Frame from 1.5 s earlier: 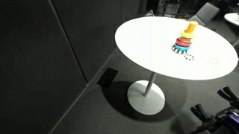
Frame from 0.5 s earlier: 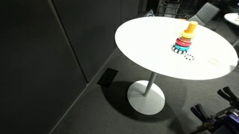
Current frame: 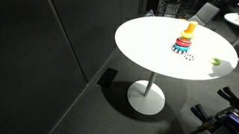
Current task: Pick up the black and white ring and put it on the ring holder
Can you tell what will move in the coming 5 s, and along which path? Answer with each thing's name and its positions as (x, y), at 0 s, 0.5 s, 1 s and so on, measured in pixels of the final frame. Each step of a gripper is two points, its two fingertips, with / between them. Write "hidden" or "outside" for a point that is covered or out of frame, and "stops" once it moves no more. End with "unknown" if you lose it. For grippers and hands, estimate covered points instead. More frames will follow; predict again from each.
gripper: outside outside outside/(227, 28) (235, 25)/(221, 29) (231, 29)/(217, 33) (219, 38)/(206, 42) (211, 47)/(198, 50) (205, 50)/(192, 53) (202, 52)/(189, 55) (199, 54)/(186, 56) (196, 55)/(184, 57)

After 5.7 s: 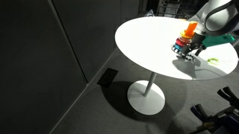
black and white ring: (189, 57) (189, 57) (188, 57) (191, 53) (197, 42) (203, 31) (205, 23) (202, 21) (199, 19) (196, 20) (194, 21)
gripper: (196, 55)/(184, 58) (194, 57)/(184, 58) (193, 57)/(184, 58) (196, 52)/(187, 53) (202, 42)/(192, 43) (208, 31)/(198, 31) (212, 22)/(201, 23) (211, 18)/(199, 18) (205, 19)/(194, 19) (201, 21)/(190, 21) (200, 22)/(189, 23)

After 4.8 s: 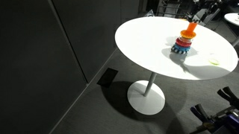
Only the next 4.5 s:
black and white ring: (194, 20) (193, 22) (192, 24) (194, 21) (194, 22) (193, 27) (189, 32) stops
gripper: (201, 22)/(190, 22) (198, 24)/(187, 24) (198, 24)/(187, 24) (198, 21)/(188, 21) (200, 23)/(189, 23) (200, 26)/(189, 26) (205, 26)/(189, 27) (214, 26)/(198, 28) (226, 21)/(210, 23) (236, 16)/(219, 18)

